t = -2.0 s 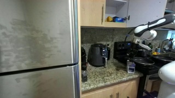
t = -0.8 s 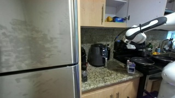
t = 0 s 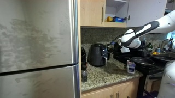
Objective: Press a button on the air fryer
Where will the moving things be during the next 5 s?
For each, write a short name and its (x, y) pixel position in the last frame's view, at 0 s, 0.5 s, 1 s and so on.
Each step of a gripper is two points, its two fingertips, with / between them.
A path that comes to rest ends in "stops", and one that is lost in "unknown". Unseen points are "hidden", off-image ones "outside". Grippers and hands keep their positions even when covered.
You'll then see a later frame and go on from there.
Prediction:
gripper: (112, 54)/(108, 54) (109, 54)/(104, 55) (108, 54)/(104, 56) (107, 50)/(103, 51) (107, 50)/(103, 52) (108, 53)/(104, 55) (108, 53)/(104, 55) (109, 52)/(105, 54) (109, 52)/(104, 53) (108, 52)/(103, 53) (107, 55)/(103, 56)

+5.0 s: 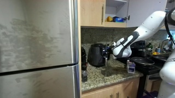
gripper: (107, 55)/(103, 56) (108, 54)/(103, 55) (103, 54)/(99, 55) (108, 53)/(103, 54) (107, 53)/(102, 54) (106, 53)/(101, 54) (105, 54)/(100, 55) (106, 54)/(101, 55) (105, 54)/(100, 55) (104, 53)/(99, 54) (104, 54)/(99, 55)

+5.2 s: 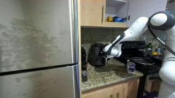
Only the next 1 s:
gripper: (103, 55)/(99, 56) (103, 55)/(99, 56) (99, 55)/(95, 56)

